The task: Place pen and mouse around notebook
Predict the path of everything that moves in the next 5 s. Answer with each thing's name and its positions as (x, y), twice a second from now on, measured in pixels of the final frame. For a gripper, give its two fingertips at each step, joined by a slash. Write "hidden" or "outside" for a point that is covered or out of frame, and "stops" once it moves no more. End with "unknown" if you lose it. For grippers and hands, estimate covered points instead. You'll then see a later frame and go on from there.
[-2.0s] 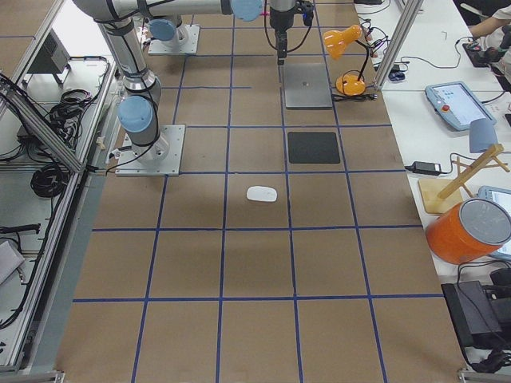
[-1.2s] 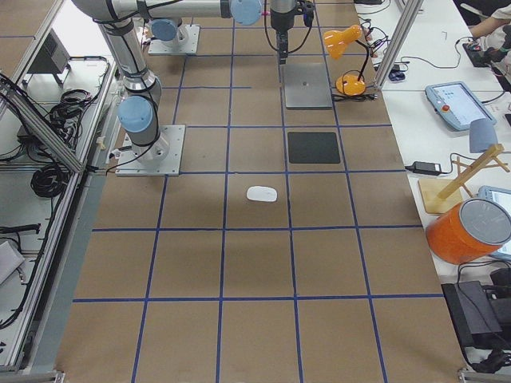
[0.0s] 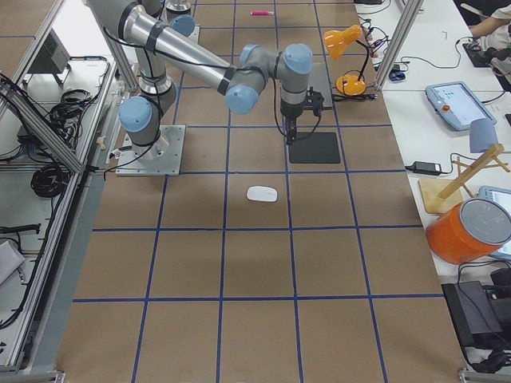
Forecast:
white computer mouse: (262, 194) (262, 194) (262, 194) (262, 194) (263, 193) (263, 193) (288, 167) (315, 139) (315, 140) stops
pink pen: (262, 13) (262, 13) (262, 13) (262, 13) (262, 13) (262, 13) (265, 10) (269, 7) (275, 18) (281, 28) (283, 42)
robot's left gripper: outside outside/(269, 4) (267, 6)/(265, 15) (266, 11)/(265, 17) (265, 12)/(264, 16) (265, 13)/(264, 16) (266, 12)/(266, 14) (272, 9)/(272, 11) (283, 13)/(283, 15) (287, 23)/(288, 24) (287, 39)/(290, 40)
robot's right gripper: (288, 127)/(289, 146) (281, 175)/(281, 194) (268, 183)/(268, 202) (265, 185)/(265, 204) (260, 186)/(260, 205) (260, 190)/(261, 202) (283, 175)/(284, 187) (311, 137)/(313, 149) (322, 138)/(324, 148) (315, 139)/(316, 150) (315, 136)/(317, 151)

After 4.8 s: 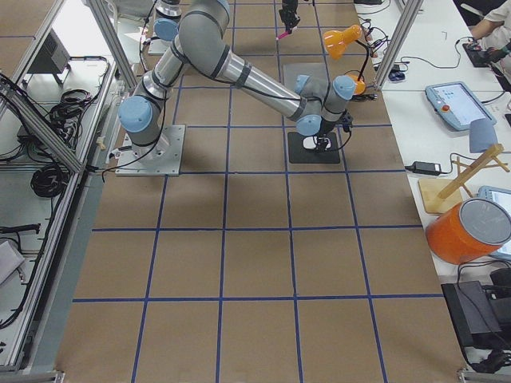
pink pen: (284, 34) (280, 55) (272, 72) (267, 79) (266, 82) stops
robot's left gripper: (288, 33)/(290, 34) (283, 51)/(286, 52) (274, 69)/(277, 70) (268, 77)/(271, 77) (263, 81)/(267, 82) (263, 83)/(266, 83) (261, 82)/(268, 84) (262, 70)/(278, 75) (277, 47)/(286, 55) (280, 22)/(284, 31) outside/(273, 4)
robot's right gripper: (314, 138)/(316, 151) (320, 129)/(324, 145) (320, 90)/(324, 106) (300, 50)/(304, 67) (281, 61)/(284, 77) stops

